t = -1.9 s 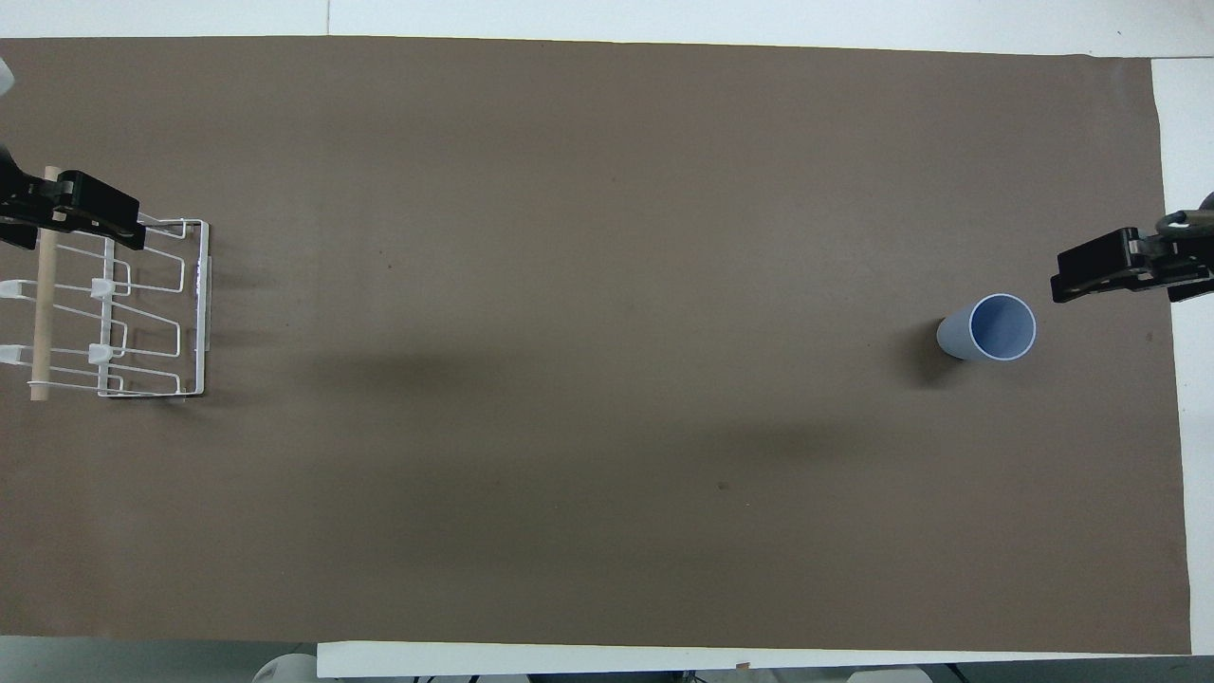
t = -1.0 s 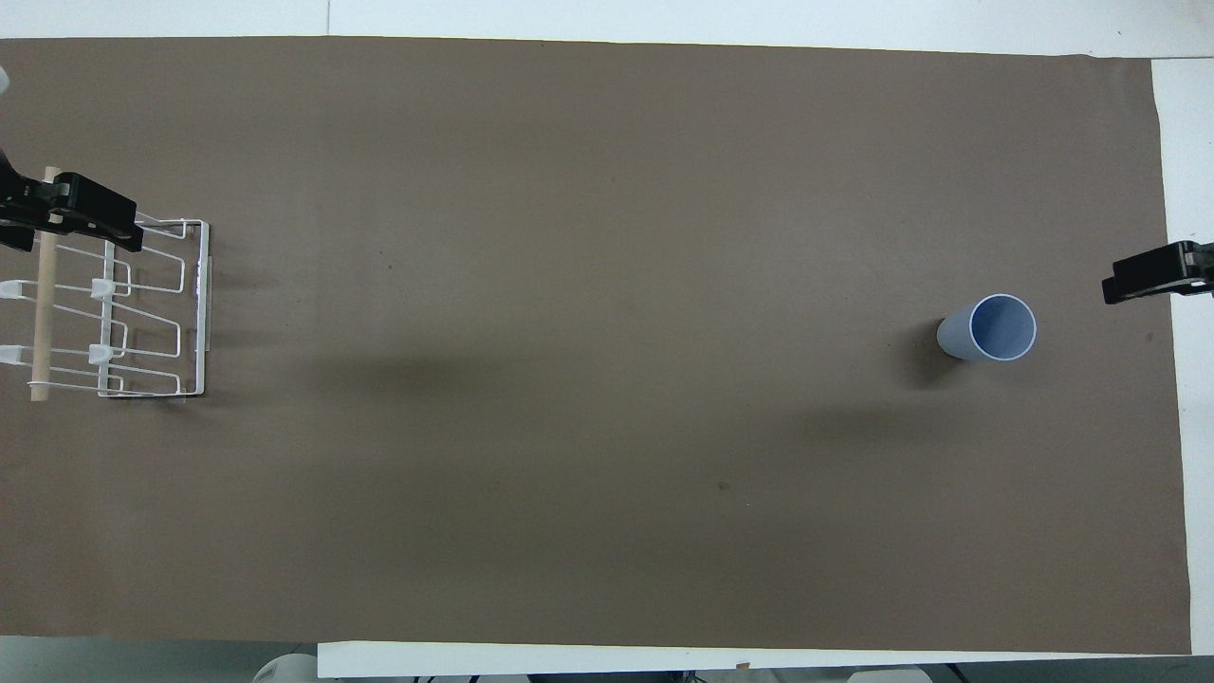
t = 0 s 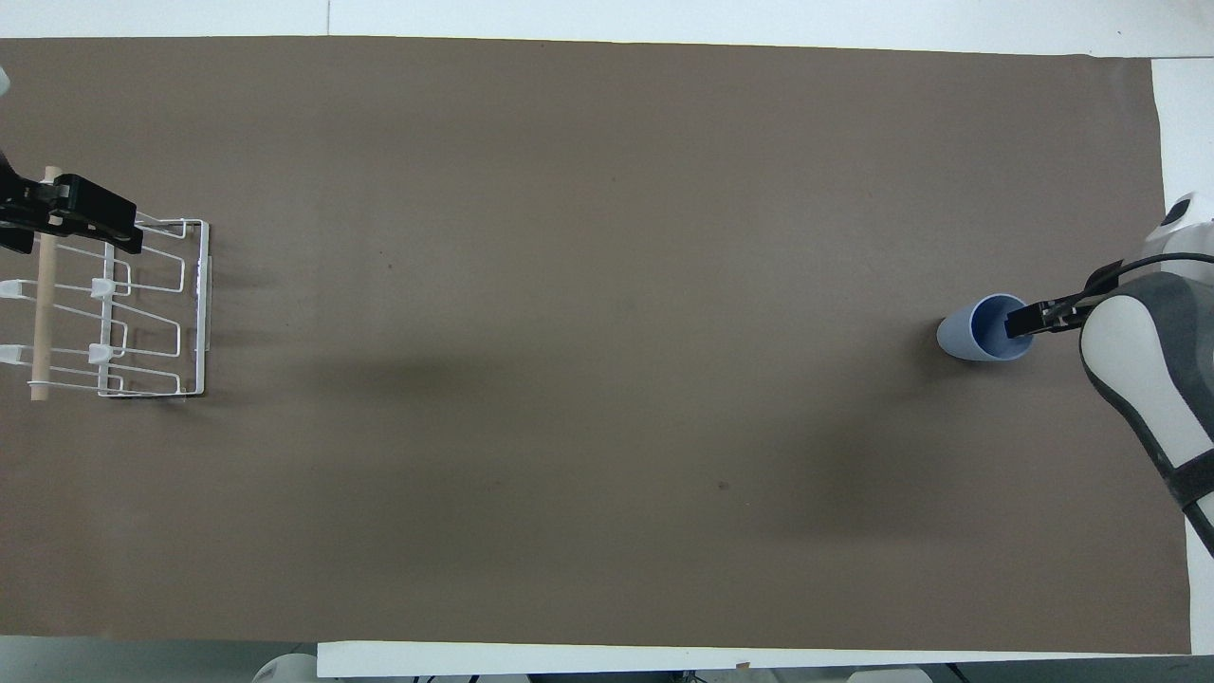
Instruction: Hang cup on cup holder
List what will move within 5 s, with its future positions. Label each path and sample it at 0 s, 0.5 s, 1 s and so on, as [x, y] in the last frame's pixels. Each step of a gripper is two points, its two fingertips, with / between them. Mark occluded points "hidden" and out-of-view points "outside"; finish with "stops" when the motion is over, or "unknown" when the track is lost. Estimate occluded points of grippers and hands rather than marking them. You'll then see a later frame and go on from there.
blue plastic cup: [988, 328] [991, 337] [982, 342] [919, 335] [731, 314] [568, 304] [477, 305] [442, 314] [424, 343] [434, 332] [434, 332]
left gripper: [139, 245]/[30, 245] [139, 245]/[30, 245] [137, 248]/[28, 249] [134, 262]/[24, 267] [158, 262]/[52, 296] [172, 264]/[77, 340] [135, 276]/[64, 401] [153, 287]/[111, 435] [311, 299]/[276, 425] [343, 292]/[300, 401] [379, 271]/[342, 368]
right gripper: [1005, 323]/[1011, 334] [1009, 328]/[1014, 340] [1001, 331]/[1007, 342] [943, 323]/[948, 335] [776, 298]/[780, 314] [617, 293]/[619, 310] [525, 300]/[525, 317] [477, 318]/[477, 333] [452, 346]/[446, 360] [461, 336]/[455, 349] [461, 336]/[455, 349]

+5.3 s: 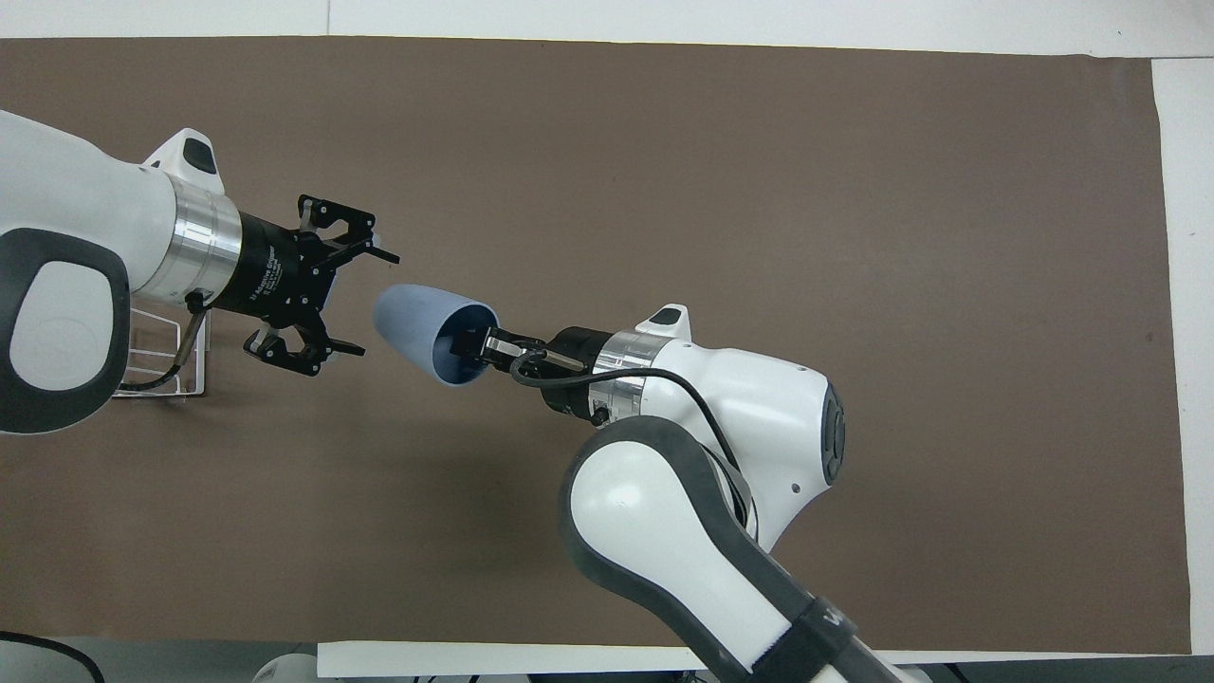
blue plastic cup: [434, 332] [438, 328] [443, 325] [423, 320] [359, 304] [186, 275] hidden [24, 172] [45, 188] [90, 214] [144, 239]
left gripper: [398, 260]/[364, 351] [434, 269]/[400, 348] [444, 280]/[410, 348] [424, 274]/[389, 341] [358, 260]/[324, 323] [172, 233]/[148, 289] [70, 161]/[47, 209] [41, 139]/[32, 201] [45, 151]/[42, 214] [84, 175]/[74, 239] [137, 199]/[114, 266]
right gripper: [461, 336]/[455, 349] [465, 333]/[459, 346] [470, 326]/[464, 345] [555, 304]/[568, 329] [722, 275]/[761, 298] [950, 277]/[954, 288] [1106, 295]/[1112, 313] [1082, 299]/[1089, 318] [1069, 306]/[1077, 325] [1078, 310]/[1086, 329] [1091, 311]/[1098, 330]

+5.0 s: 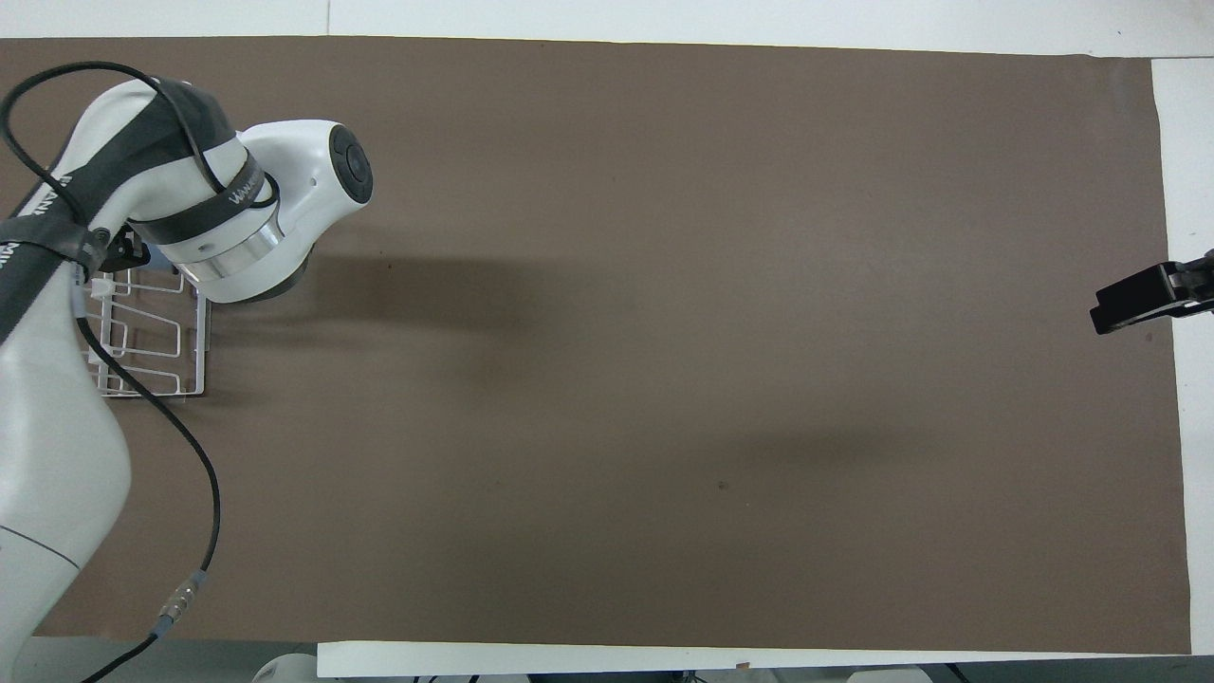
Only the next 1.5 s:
left gripper: [137, 199]/[114, 266] [153, 210]/[84, 268] [154, 227]/[58, 274] [154, 243]/[49, 281]

